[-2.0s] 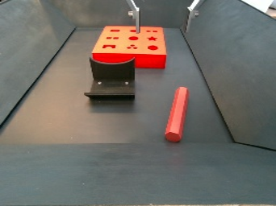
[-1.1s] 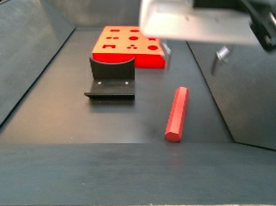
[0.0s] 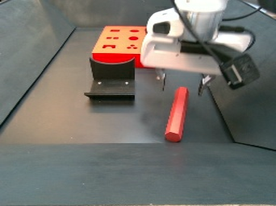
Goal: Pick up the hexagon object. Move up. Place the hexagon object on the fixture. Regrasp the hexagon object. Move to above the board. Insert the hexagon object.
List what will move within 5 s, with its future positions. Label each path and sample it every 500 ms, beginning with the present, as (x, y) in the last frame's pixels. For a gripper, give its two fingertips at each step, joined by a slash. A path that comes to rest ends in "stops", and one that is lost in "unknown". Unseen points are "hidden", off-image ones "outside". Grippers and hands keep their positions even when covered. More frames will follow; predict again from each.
red hexagonal peg: (178, 113) (178, 113) (183, 114) (183, 112) (183, 109) (184, 101) (187, 88) (192, 71) (186, 60) (171, 54) (156, 49)
gripper: (165, 88)/(197, 93) (166, 100)/(198, 105) (175, 102)/(189, 104) (175, 103)/(190, 105) (174, 100)/(188, 103) (176, 88)/(192, 91) (178, 76)/(194, 79) (181, 62)/(198, 65) (186, 42)/(205, 45) (170, 38)/(188, 39) (149, 39)/(166, 41)

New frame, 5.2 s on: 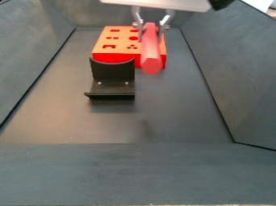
red hexagonal peg: (151, 46) (138, 40) (125, 33) (113, 27) (113, 35) (114, 43) (113, 61) (113, 65) stops
gripper: (142, 40)/(158, 41) (124, 35)/(140, 37) (109, 16)/(124, 17) (105, 13)/(120, 14) (106, 11)/(121, 11) (107, 24)/(122, 24) (108, 47)/(121, 48) (98, 43)/(128, 44) (94, 19)/(127, 20) outside outside

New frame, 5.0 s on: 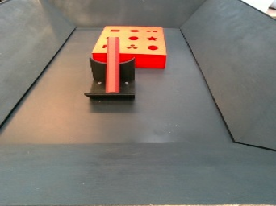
red hexagonal peg: (113, 65) (113, 65) (113, 65) (113, 65) (113, 65) (113, 65) (113, 65) (113, 65) (113, 64) (117, 45) (122, 15)
gripper: outside outside outside outside outside outside (93, 15)/(128, 11) (95, 39)/(127, 36) (104, 55)/(122, 53) (110, 35)/(124, 33) (112, 3)/(127, 2)

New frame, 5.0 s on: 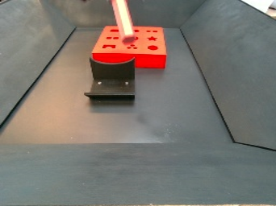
red hexagonal peg: (122, 15) (123, 0) hidden hidden hidden hidden hidden hidden (157, 5) (158, 19) (155, 23)
gripper: (112, 3)/(127, 2) outside outside outside outside outside outside outside outside (153, 5)/(165, 7) (151, 8)/(163, 10)

